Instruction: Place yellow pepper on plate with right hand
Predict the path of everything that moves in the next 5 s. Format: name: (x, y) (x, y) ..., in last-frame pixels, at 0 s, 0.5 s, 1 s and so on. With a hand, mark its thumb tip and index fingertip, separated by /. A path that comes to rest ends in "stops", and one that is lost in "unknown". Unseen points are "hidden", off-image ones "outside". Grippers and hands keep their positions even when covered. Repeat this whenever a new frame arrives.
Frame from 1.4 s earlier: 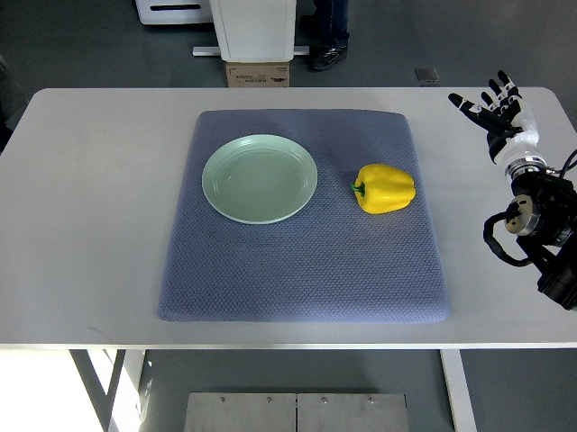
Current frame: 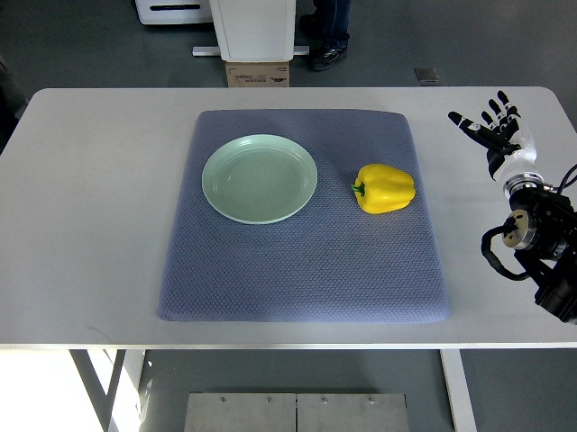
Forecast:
yellow bell pepper: (385, 188) (385, 188) (385, 188) (385, 188) (385, 188) (385, 188) (384, 189) (383, 186) (381, 173) (376, 122) (350, 92)
right five-fingered robot hand: (451, 115)/(500, 93) (431, 120)/(471, 76) (412, 125)/(442, 59) (403, 172)/(397, 97) (396, 200)/(372, 129) (385, 210)/(359, 141) (383, 211)/(358, 156) (382, 207)/(361, 162) (380, 194)/(360, 148) (375, 145)/(354, 93) (350, 117)/(327, 61)

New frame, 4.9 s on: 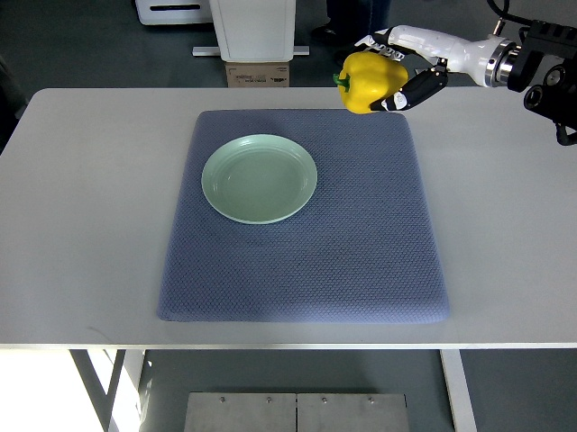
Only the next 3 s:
yellow bell pepper: (372, 82) (284, 123) (277, 153) (285, 173) (276, 174) stops
right five-fingered robot hand: (371, 107)/(349, 50) (288, 147)/(257, 95) (280, 174)/(252, 127) (286, 194)/(262, 147) (287, 196)/(260, 126) (285, 174)/(268, 90) (280, 143)/(280, 54)

